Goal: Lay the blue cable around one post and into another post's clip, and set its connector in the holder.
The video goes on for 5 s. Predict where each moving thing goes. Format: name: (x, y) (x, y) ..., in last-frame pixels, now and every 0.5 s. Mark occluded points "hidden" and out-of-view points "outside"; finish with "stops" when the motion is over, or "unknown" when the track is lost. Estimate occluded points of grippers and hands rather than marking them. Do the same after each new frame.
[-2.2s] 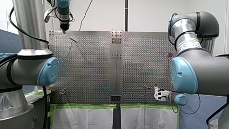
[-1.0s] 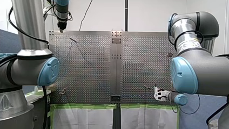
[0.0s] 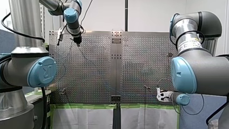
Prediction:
robot's left gripper: (79, 43) (87, 57) (97, 64) (111, 62) (120, 63) (129, 71) (130, 74) (127, 87) (129, 93) (127, 101) (121, 117)

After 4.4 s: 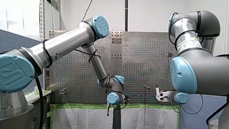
robot's left gripper: (127, 100) (122, 114) (123, 111) (126, 99) (127, 100) (128, 100) (129, 97) (128, 96) stops

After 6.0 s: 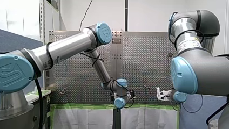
blue cable with connector: (99, 72) (101, 72) (103, 72) stops
robot's left gripper: (133, 93) (138, 91) (140, 92) (141, 92) (142, 94) (143, 91) (141, 92) (140, 92) (139, 91) (139, 91) (142, 91)
robot's right gripper: (165, 94) (169, 90) (173, 89) (175, 88) stops

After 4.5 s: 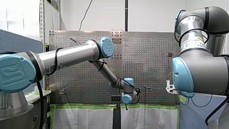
robot's left gripper: (139, 91) (142, 91) (143, 94) (142, 89) (142, 95) (146, 89) (146, 90) (143, 90) (143, 90) (143, 90) (141, 85)

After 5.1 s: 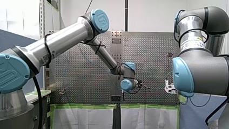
robot's left gripper: (141, 84) (136, 75) (132, 67) (129, 62) (125, 58) (120, 55) (115, 55) (112, 69) (108, 83) (109, 80) (106, 82)
robot's right gripper: (174, 87) (173, 87) (173, 87) (173, 87) (173, 87) (172, 87) (172, 87) (172, 87) (171, 87) (171, 87) (171, 81)

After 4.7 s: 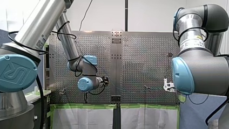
blue cable with connector: (103, 73) (105, 71) (106, 69) (108, 66) (110, 67) (111, 69) (111, 71) stops
robot's left gripper: (107, 81) (105, 82) (105, 82) (104, 83) (104, 83) (104, 83) (103, 83) (102, 84) stops
robot's right gripper: (172, 85) (170, 79) (168, 74) (165, 66) (166, 54) (168, 45) (170, 53) (170, 53) (170, 52) (173, 54) (172, 54)

